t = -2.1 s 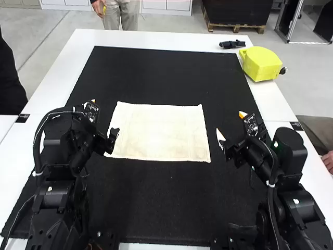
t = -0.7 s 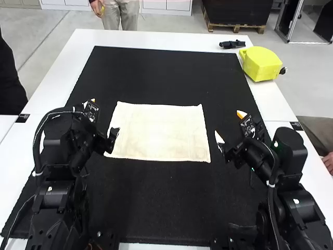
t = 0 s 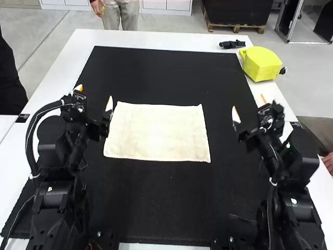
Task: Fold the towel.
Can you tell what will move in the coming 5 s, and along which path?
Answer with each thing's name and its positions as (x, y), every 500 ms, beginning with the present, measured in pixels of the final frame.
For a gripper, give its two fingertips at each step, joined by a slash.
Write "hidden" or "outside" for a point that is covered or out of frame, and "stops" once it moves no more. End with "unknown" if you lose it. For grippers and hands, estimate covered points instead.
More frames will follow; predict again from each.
robot's left gripper: (83, 90)/(110, 99) (76, 90)/(104, 96) (70, 80)/(101, 86) (62, 63)/(96, 69) (53, 16)/(89, 24) (79, 29)/(106, 40) (106, 40)/(128, 55) (109, 77)/(128, 86) (107, 97)/(125, 97) (106, 105)/(124, 103) (106, 106)/(124, 104)
robot's right gripper: (236, 108)/(262, 92) (250, 100)/(280, 89) (261, 89)/(294, 83) (269, 63)/(307, 54) (278, 27)/(316, 19) (254, 46)/(279, 39) (221, 74)/(240, 63) (216, 92)/(233, 82) (208, 101)/(224, 94) (206, 102)/(222, 97) (203, 109)/(219, 107)

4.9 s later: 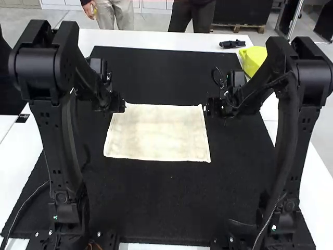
robot's left gripper: (106, 106)/(124, 104) (108, 111)/(126, 109) (109, 115)/(127, 113) (109, 114)/(127, 112) (109, 114)/(127, 112) (108, 114)/(125, 112) (109, 114)/(120, 113) (111, 115)/(119, 114) (112, 116)/(120, 115) (118, 114)/(118, 114) (120, 113)/(120, 113)
robot's right gripper: (205, 107)/(222, 105) (189, 109)/(205, 107) (193, 114)/(209, 111) (193, 116)/(208, 111) (193, 116)/(208, 111) (193, 115)/(209, 109) (195, 114)/(206, 110) (199, 113)/(205, 110) (200, 113)/(203, 112) stops

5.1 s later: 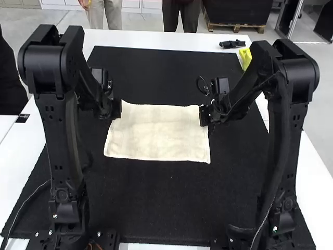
robot's left gripper: (118, 111)/(118, 111) (115, 108)/(115, 108) (114, 106)/(114, 106) (112, 107)/(112, 107) (108, 112)/(108, 112) (108, 118)/(108, 118) (106, 116)/(106, 116) (106, 108)/(106, 108) (103, 112)/(103, 112) (105, 105)/(105, 105) (105, 114)/(105, 114)
robot's right gripper: (203, 112)/(203, 112) (204, 105)/(204, 105) (206, 102)/(206, 102) (209, 99)/(209, 99) (210, 104)/(210, 104) (211, 111)/(211, 111) (211, 116)/(211, 116) (211, 114)/(211, 114) (210, 114)/(210, 114) (211, 115)/(211, 115) (211, 119)/(212, 119)

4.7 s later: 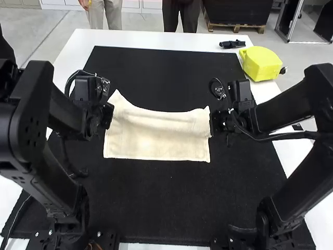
cream towel: (156, 133) (155, 139) (156, 143) (157, 144) (158, 146) stops
robot's left gripper: (105, 106)/(105, 106) (106, 119)/(106, 119) (106, 127)/(106, 127) (105, 131)/(105, 131) (105, 130)/(105, 130) (92, 128)/(106, 132) (88, 128)/(107, 132) (87, 114)/(106, 120) (105, 104)/(123, 111) (100, 122)/(119, 129) (98, 134)/(117, 140)
robot's right gripper: (211, 116)/(211, 116) (212, 126)/(212, 126) (212, 132)/(212, 132) (211, 140)/(211, 140) (211, 140)/(212, 139) (208, 141)/(221, 133) (208, 142)/(224, 129) (207, 137)/(224, 124) (207, 127)/(224, 114) (207, 119)/(224, 107) (207, 114)/(224, 101)

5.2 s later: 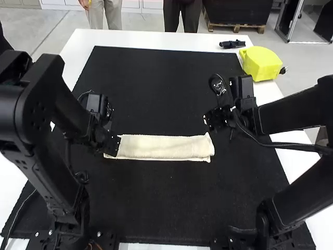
cream towel: (159, 147) (159, 147) (159, 147) (159, 147) (159, 147) (159, 147) (159, 147) (159, 147) (158, 147) (167, 146) (180, 139)
robot's left gripper: (97, 138)/(116, 144) (96, 118)/(116, 123) (96, 114)/(116, 119) (96, 112)/(116, 117) (96, 109)/(116, 114) (96, 108)/(116, 113) (96, 108)/(116, 113) (96, 108)/(116, 113) stops
robot's right gripper: (207, 114)/(224, 101) (210, 114)/(227, 102) (206, 136)/(222, 129) (201, 133)/(215, 131) (204, 138)/(219, 139) (202, 139)/(217, 138) (201, 142)/(215, 138) (200, 143)/(215, 138) (204, 144)/(204, 144) (213, 139)/(213, 139) (225, 130)/(225, 130)

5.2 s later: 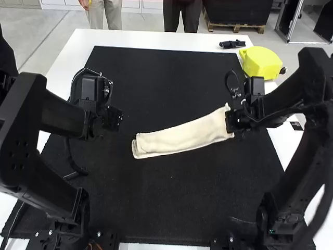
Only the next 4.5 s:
cream towel: (186, 135) (188, 132) (182, 134) (178, 134) (173, 134) (166, 136) (162, 138) (159, 139) stops
robot's right gripper: (228, 118)/(228, 118) (230, 112)/(230, 112) (213, 108)/(213, 108) (202, 106)/(202, 106) (186, 104)/(186, 104) (164, 107)/(164, 107) (158, 121)/(158, 121) (150, 124)/(150, 124) (149, 127)/(149, 127) (149, 116)/(149, 116)

